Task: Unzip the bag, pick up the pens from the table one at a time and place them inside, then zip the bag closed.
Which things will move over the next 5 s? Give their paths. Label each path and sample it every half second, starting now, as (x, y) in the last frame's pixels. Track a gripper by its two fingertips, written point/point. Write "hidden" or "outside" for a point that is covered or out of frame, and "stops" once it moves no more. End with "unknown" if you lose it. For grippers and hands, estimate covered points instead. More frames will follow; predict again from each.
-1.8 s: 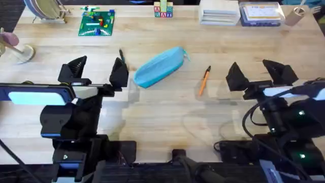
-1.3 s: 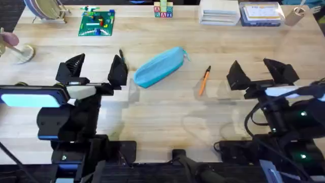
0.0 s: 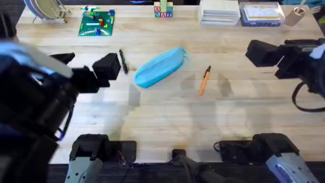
robot's left gripper: (74, 54)/(108, 52) (73, 44)/(107, 42) (82, 46)/(113, 44) (84, 48)/(115, 46) (104, 39)/(128, 54) (117, 45)/(135, 66) (124, 56)/(137, 71) (128, 61)/(137, 77) (133, 56)/(141, 72) (138, 61)/(144, 75) (138, 61)/(144, 75)
robot's right gripper: (254, 39)/(287, 39) (252, 34)/(284, 35) (244, 40)/(274, 41) stops

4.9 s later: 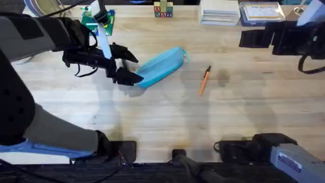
robot's left gripper: (138, 61)/(144, 75) (141, 68)/(141, 68) stops
robot's right gripper: (244, 40)/(274, 40) (244, 40)/(274, 40) (244, 40)/(274, 41) (239, 42)/(268, 38) (225, 51)/(247, 32) (220, 54)/(238, 33) (206, 49)/(218, 30) (200, 53)/(209, 36) (195, 57)/(202, 42) (191, 58)/(195, 43) (186, 57)/(190, 41)

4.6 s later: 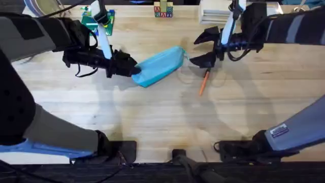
robot's right gripper: (190, 59)/(194, 43) (185, 57)/(189, 40) (184, 59)/(187, 44) (183, 60)/(186, 46) (182, 60)/(184, 46) (182, 58)/(184, 48) (182, 56)/(184, 46) (182, 55)/(183, 48) (183, 51)/(183, 51) (183, 51)/(183, 51) (184, 44)/(184, 44)

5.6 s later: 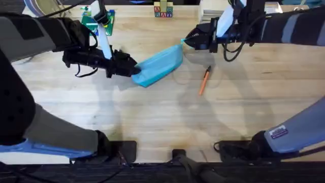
robot's right gripper: (185, 39)/(185, 39) (183, 39)/(183, 39) (183, 39)/(183, 39) (176, 41)/(176, 41) (166, 47)/(166, 47) (152, 58)/(152, 58) (145, 66)/(145, 65) (140, 66)/(140, 66) (139, 66)/(139, 66) (139, 84)/(134, 60) (143, 76)/(142, 54)

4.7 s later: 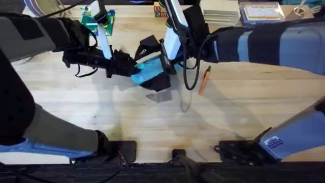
robot's left gripper: (141, 68)/(141, 68) (141, 68)/(141, 68) (141, 68)/(141, 68) (141, 68)/(141, 68) (141, 68)/(141, 68) (141, 66)/(142, 70) (139, 61)/(144, 76) (136, 56)/(142, 74) (124, 51)/(137, 72) (113, 57)/(133, 70) (112, 62)/(133, 72)
robot's right gripper: (139, 84)/(135, 60) (146, 68)/(146, 47) (154, 56)/(158, 34) (166, 58)/(175, 35) (181, 67)/(192, 43) (189, 71)/(201, 47) (189, 71)/(202, 47) (189, 71)/(201, 46) (189, 71)/(201, 46) (193, 67)/(201, 48) (197, 55)/(197, 55)

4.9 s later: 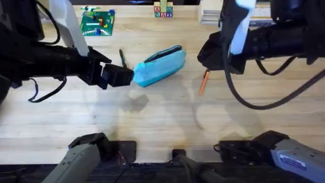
robot's right gripper: (197, 56)/(197, 56) (189, 44)/(189, 44) (185, 38)/(185, 38) (179, 31)/(179, 31) (179, 45)/(179, 45) (176, 49)/(176, 49) (174, 52)/(174, 52) (174, 63)/(172, 47) (174, 65)/(173, 44) (177, 66)/(176, 45) (181, 61)/(185, 38)

